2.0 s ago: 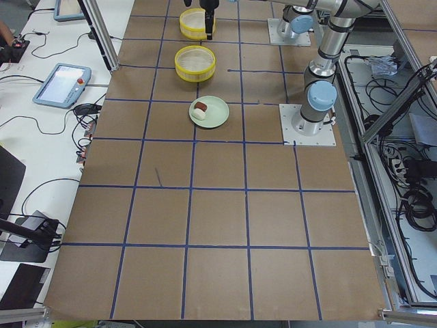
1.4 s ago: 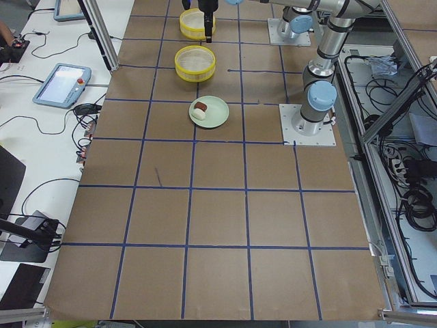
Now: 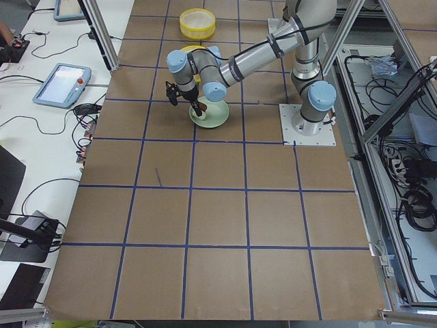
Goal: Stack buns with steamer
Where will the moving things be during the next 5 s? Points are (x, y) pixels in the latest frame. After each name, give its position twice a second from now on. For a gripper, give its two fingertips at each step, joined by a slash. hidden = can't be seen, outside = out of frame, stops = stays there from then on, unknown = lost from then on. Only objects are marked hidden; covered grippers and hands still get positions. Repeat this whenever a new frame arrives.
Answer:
white bun: (199, 114) (199, 114) (198, 114) (196, 114) (194, 108) (193, 83) hidden hidden hidden hidden hidden
yellow steamer basket: (197, 24) (197, 24) (197, 24) (197, 24) (197, 24) (197, 24) (198, 23) (197, 23) (193, 25) (190, 27) (189, 33)
right gripper: (199, 116)/(201, 112) (198, 118)/(201, 113) (196, 117)/(199, 113) (193, 116)/(196, 112) (191, 108)/(193, 104) (192, 83)/(194, 79) (191, 74)/(193, 70) (192, 72)/(194, 68) (192, 83)/(195, 79) (193, 94)/(196, 90) (195, 102)/(198, 97)
left gripper: outside outside outside outside outside (199, 13)/(199, 10) (199, 12)/(199, 9) (199, 12)/(199, 9) (197, 14)/(197, 11) (194, 16)/(195, 14) (194, 22)/(195, 19)

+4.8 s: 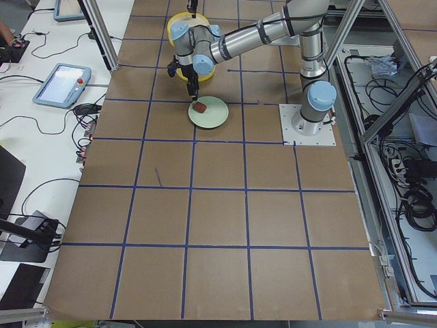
brown bun: (200, 107) (200, 107) (200, 107) (199, 103) hidden hidden hidden hidden (208, 51) stops
yellow steamer basket: (188, 29) (190, 38) (192, 48) (194, 52) stops
right gripper: (194, 100)/(197, 96) (197, 104)/(199, 100) (200, 109)/(201, 103) (200, 106)/(201, 101) (200, 94)/(201, 90) (201, 78)/(202, 73) (201, 61)/(203, 56) (199, 48)/(200, 44) (196, 40)/(198, 36) (199, 40)/(200, 36) (203, 40)/(203, 37)
left gripper: (193, 18)/(194, 15) (195, 27)/(196, 24) (197, 36)/(197, 33) (198, 40)/(198, 37) outside outside outside outside outside outside outside

